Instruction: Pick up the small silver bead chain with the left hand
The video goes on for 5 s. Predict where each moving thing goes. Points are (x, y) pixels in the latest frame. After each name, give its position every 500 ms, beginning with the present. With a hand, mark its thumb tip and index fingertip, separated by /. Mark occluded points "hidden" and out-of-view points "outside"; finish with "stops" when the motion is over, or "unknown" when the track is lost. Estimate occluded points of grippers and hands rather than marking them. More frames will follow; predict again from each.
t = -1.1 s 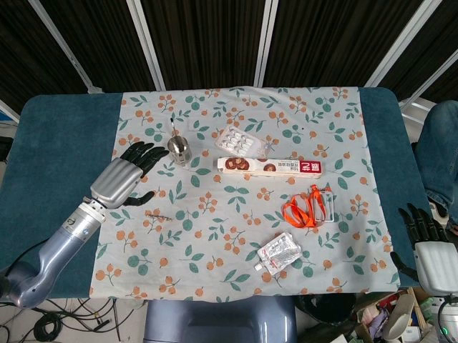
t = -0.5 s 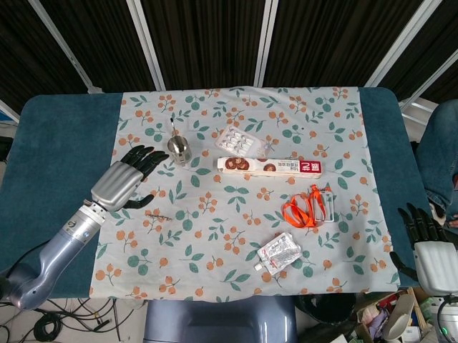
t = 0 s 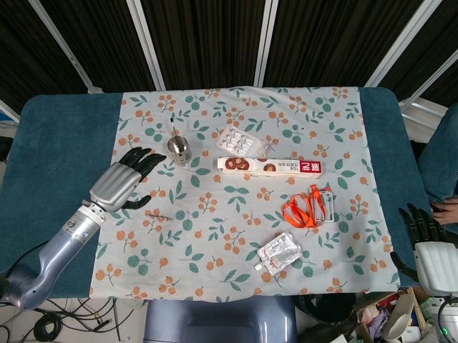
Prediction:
small silver bead chain: (159, 217) (159, 217) (159, 217) (159, 217) (159, 217) (159, 217) (159, 217) (159, 216) (159, 214) (158, 208) (163, 191)
left robot hand: (150, 197)/(167, 156) (142, 208)/(158, 172) (140, 227)/(152, 206) (146, 224)/(154, 209) (150, 221)/(155, 211) (154, 221)/(157, 213) (156, 220)/(159, 214) (157, 219)/(159, 214) (156, 216)/(158, 212) (155, 211)/(157, 207) (159, 194)/(161, 190)
human hand: (444, 201)/(432, 204) (447, 196)/(439, 203) (444, 190)/(427, 188) (443, 195)/(429, 195) (443, 195)/(429, 195) outside outside (446, 196)/(435, 195) (450, 198)/(439, 198) stops

